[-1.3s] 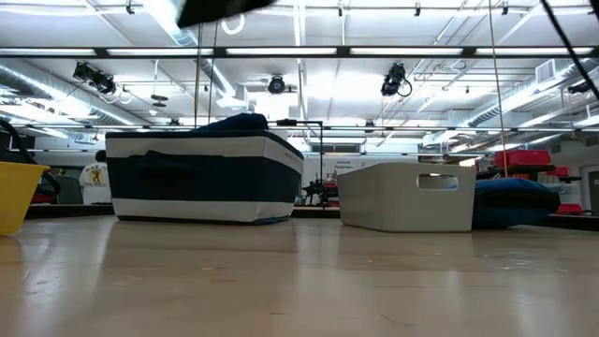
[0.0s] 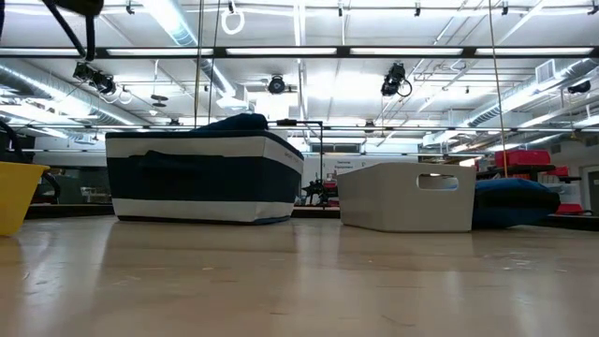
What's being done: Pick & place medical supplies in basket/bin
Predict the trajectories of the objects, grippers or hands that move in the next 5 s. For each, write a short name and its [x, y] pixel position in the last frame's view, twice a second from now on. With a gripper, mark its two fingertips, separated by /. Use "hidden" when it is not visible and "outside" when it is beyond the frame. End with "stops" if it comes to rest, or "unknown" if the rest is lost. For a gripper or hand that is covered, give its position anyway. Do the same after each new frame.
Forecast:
robot's left gripper: outside outside [128, 26]/outside [169, 79]/[127, 51] [173, 90]/[153, 71] [172, 92]/[158, 75] stops
robot's right gripper: outside outside outside outside outside/[546, 24] outside/[566, 28] outside/[538, 27] outside/[529, 44] [571, 32]/[512, 64] stops

